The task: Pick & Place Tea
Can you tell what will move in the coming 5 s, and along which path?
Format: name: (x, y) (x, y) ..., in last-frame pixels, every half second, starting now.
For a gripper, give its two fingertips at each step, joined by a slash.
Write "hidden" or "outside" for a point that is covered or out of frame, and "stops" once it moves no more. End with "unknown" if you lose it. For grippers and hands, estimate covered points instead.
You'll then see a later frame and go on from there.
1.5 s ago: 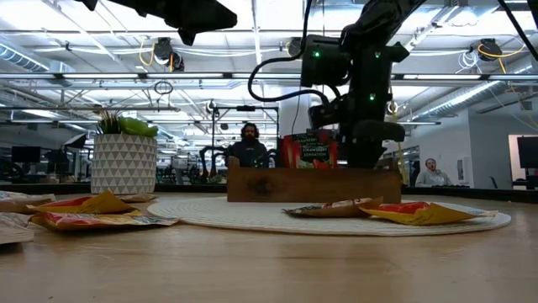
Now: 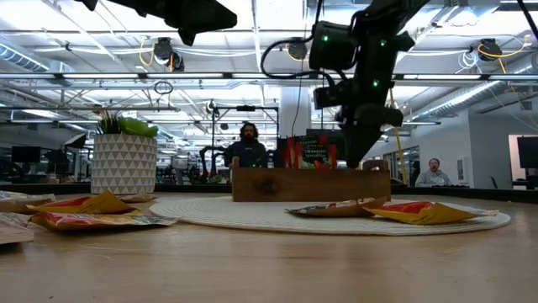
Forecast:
yellow peach tea packet: (427, 213) (425, 213) (423, 214) (422, 214) (422, 214) (422, 214) (422, 214) (422, 214) (419, 214) (403, 213) (409, 175)
brown tea packet: (337, 208) (335, 208) (333, 208) (331, 208) (331, 208) (331, 208) (331, 208) (331, 208) (330, 208) (322, 207) (318, 207)
robot's right gripper: (348, 170)/(348, 170) (356, 197)/(356, 197) (344, 186)/(344, 186) (342, 180)/(342, 180) (346, 148)/(346, 148) (352, 53)/(352, 53) (429, 82)/(397, 91) (501, 202)/(435, 183) (476, 220)/(422, 197) (430, 230)/(406, 215) (437, 201)/(437, 200)

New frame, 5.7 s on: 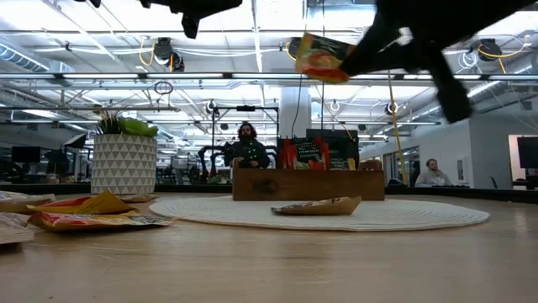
yellow peach tea packet: (326, 58) (288, 45) (285, 45) (282, 46) (280, 46) (277, 46) (278, 38) (255, 17) (250, 17) (251, 21) (252, 25)
robot's left gripper: outside (262, 16)/(262, 10) (281, 2)/outside (278, 25)/(279, 3) (269, 38)/(271, 11) (276, 41)/(279, 16) (274, 18)/(274, 18) outside outside outside outside
robot's right gripper: (338, 75)/(338, 75) (300, 61)/(300, 61) (293, 59)/(293, 59) (295, 57)/(295, 56) (293, 57)/(293, 57) (291, 58)/(291, 58) (291, 58)/(291, 58) (289, 104)/(290, 99) (302, 45)/(304, 52) (285, 18)/(285, 29) (270, 11)/(270, 22)

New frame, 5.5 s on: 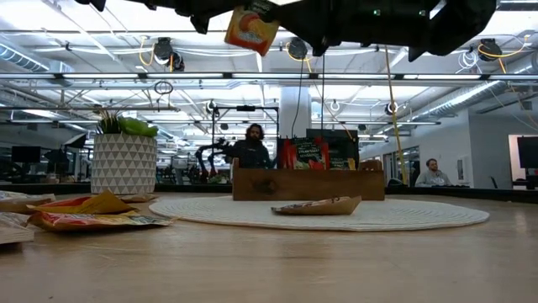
yellow peach tea packet: (253, 29) (293, 70) (322, 102) (331, 120) (341, 138) (345, 151) (343, 155) (341, 160) stops
robot's left gripper: outside outside outside outside outside outside outside outside outside outside (237, 5)/(236, 0)
robot's right gripper: (271, 16)/(270, 17) (294, 56)/(294, 56) (346, 113)/(346, 113) (351, 133)/(351, 133) (359, 146)/(359, 146) (364, 142)/(364, 142) (365, 160)/(365, 160) (357, 159)/(357, 158) (330, 109)/(331, 107) (342, 145)/(342, 145) (340, 186)/(340, 186)

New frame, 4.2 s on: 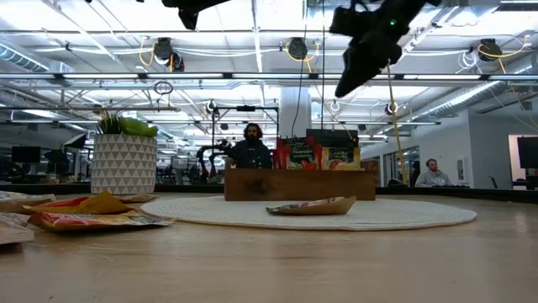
robot's left gripper: outside (238, 2)/outside (235, 10)/(235, 6) (235, 12)/(234, 8) (235, 12)/(234, 8) (234, 14)/(233, 9) (208, 29)/(205, 23) (129, 79)/(95, 57) (98, 172)/(62, 188) (117, 178)/(96, 197) (119, 209)/(100, 229)
robot's right gripper: (335, 100)/(335, 100) (341, 164)/(341, 164) (340, 196)/(340, 196) (333, 191)/(333, 191) (328, 172)/(328, 172) (329, 127)/(329, 127) (327, 96)/(327, 96) (344, 87)/(344, 87) (352, 53)/(352, 53) stops

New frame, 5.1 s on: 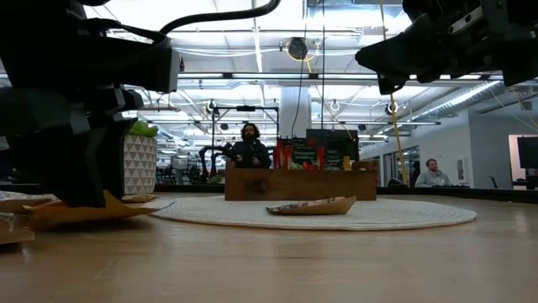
yellow peach tea packet: (80, 206) (80, 203) (145, 112) (246, 76) (286, 70) (292, 71) (294, 73) (294, 73) (294, 73) (293, 77) (292, 81)
robot's left gripper: (118, 210)/(99, 230) (89, 231)/(88, 232) (135, 126)/(134, 126) (269, 83)/(269, 84) (301, 81)/(301, 81) (304, 84)/(304, 84) (302, 88)/(302, 88) (302, 88)/(302, 88) (302, 88)/(302, 88) (303, 87)/(303, 88) (319, 58)/(322, 59)
robot's right gripper: (353, 57)/(353, 57) (353, 56)/(353, 56) (349, 63)/(349, 63) (338, 71)/(338, 72) (320, 47)/(314, 66) (304, 59)/(299, 75) (304, 50)/(303, 51) (307, 57)/(306, 58) (309, 53)/(304, 65) (304, 66)/(304, 66) (304, 79)/(304, 79)

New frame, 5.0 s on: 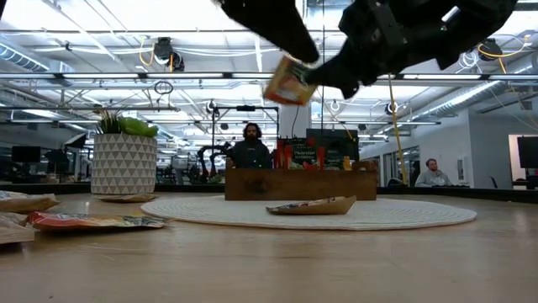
yellow peach tea packet: (292, 81) (332, 104) (340, 135) (339, 144) (338, 154) (339, 162) (343, 163) (341, 165) (342, 166) (343, 168) hidden
brown tea packet: (312, 207) (312, 207) (312, 207) (312, 207) (312, 207) (312, 207) (312, 207) (312, 207) (312, 207) (312, 207) (323, 206)
robot's left gripper: (319, 58)/(322, 59) (300, 13)/outside outside outside (253, 0)/outside (253, 2)/outside (253, 7)/outside (250, 12)/outside stops
robot's right gripper: (304, 79)/(304, 79) (339, 97)/(339, 97) (344, 124)/(344, 124) (346, 157)/(346, 157) (341, 154)/(340, 152) (334, 129)/(333, 125) (347, 124)/(347, 124) (333, 167)/(333, 167) (338, 173)/(338, 173) (344, 195)/(344, 195) (342, 185)/(342, 185)

